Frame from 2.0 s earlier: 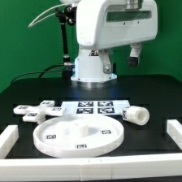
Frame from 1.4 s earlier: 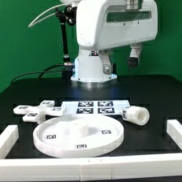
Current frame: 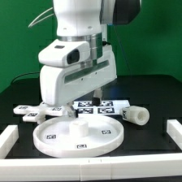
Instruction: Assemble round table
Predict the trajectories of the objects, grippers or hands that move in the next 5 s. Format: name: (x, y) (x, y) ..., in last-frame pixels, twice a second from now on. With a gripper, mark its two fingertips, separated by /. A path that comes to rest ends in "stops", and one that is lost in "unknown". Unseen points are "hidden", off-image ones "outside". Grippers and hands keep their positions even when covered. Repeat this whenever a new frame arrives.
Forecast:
white round tabletop: (78, 136) (78, 136) (77, 137) (77, 137) (86, 139) (96, 141) (113, 144) (120, 144) (126, 143) (127, 143) (127, 143)
gripper: (75, 118)/(94, 107) (70, 129)/(89, 117) (67, 138)/(86, 125) (70, 136)/(83, 127) (70, 136)/(82, 127) (86, 140)/(98, 132) (108, 144)/(118, 135) (114, 144)/(125, 135) (121, 143)/(131, 135) (120, 144)/(133, 134) (116, 138)/(133, 126)

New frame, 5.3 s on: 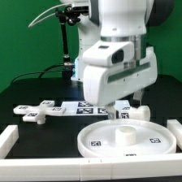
white round tabletop: (127, 143) (127, 143) (127, 143) (127, 143) (127, 143) (127, 143) (127, 143) (127, 143) (127, 143) (122, 139) (114, 135)
white cylindrical table leg: (133, 113) (133, 113) (133, 113) (133, 113) (133, 113) (133, 113) (133, 113) (133, 113) (133, 113) (133, 107) (135, 108)
gripper: (116, 120)/(134, 110) (131, 103)/(149, 95) (132, 102)/(150, 94) (131, 104)/(148, 97) (133, 108)/(151, 100) (132, 108)/(149, 98) (133, 110)/(151, 101) (135, 114)/(153, 105) (133, 121)/(151, 112) (137, 120)/(145, 116) (140, 118)/(142, 118)

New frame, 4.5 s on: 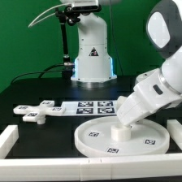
white round tabletop: (122, 139) (114, 135) (116, 135) stops
gripper: (137, 120)/(145, 116) (140, 118)/(142, 118) (142, 114)/(143, 113) (136, 112)/(144, 108) (131, 116)/(149, 107) (123, 103)/(146, 101) (126, 104)/(149, 102) (129, 104)/(152, 102) (130, 107)/(152, 104) (128, 110)/(150, 107) (131, 111)/(145, 109)

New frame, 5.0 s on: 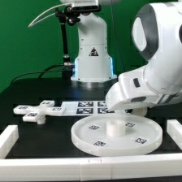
white cylindrical table leg: (136, 107) (138, 106) (142, 97) (146, 93) (150, 92) (149, 85) (142, 92) (123, 96) (117, 100) (120, 103) (120, 105)
gripper: (131, 111)/(145, 109) (131, 110)/(145, 108) (138, 96)/(153, 93) (141, 93)/(157, 90) (147, 97)/(163, 94) (143, 79)/(161, 77) (138, 85)/(155, 84) (106, 92)/(124, 92) (111, 93)/(128, 92) (111, 99)/(129, 99) (113, 99)/(130, 98)

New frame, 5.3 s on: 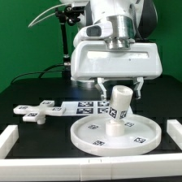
white round tabletop: (116, 135) (116, 135) (116, 135) (116, 135) (116, 135) (116, 135) (116, 135) (116, 135) (116, 135) (118, 135) (121, 136)
white cylindrical table leg: (120, 105) (119, 105) (117, 106) (115, 105) (111, 105) (108, 105) (107, 105) (107, 105) (107, 105) (109, 105) (114, 105)
gripper: (113, 100)/(130, 99) (102, 99)/(130, 99) (97, 91)/(125, 91) (92, 97)/(121, 97) (101, 99)/(128, 96) (98, 100)/(125, 95) (91, 97)/(118, 92) (84, 99)/(111, 93) (86, 99)/(114, 91) (97, 98)/(114, 93) (100, 98)/(118, 93)

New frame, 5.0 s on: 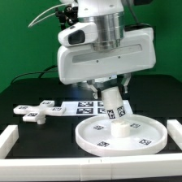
white round tabletop: (121, 136) (127, 138) (127, 140) stops
white cylindrical table leg: (114, 105) (121, 107) (125, 109) (125, 110) (126, 112) stops
gripper: (100, 98)/(118, 93) (109, 97)/(129, 95) (114, 96)/(133, 97) (115, 99)/(130, 101) (119, 99)/(129, 104) (119, 98)/(137, 104) (122, 98)/(141, 104) (120, 98)/(141, 104) (120, 98)/(144, 102) (117, 100)/(148, 98) (114, 104)/(145, 98)

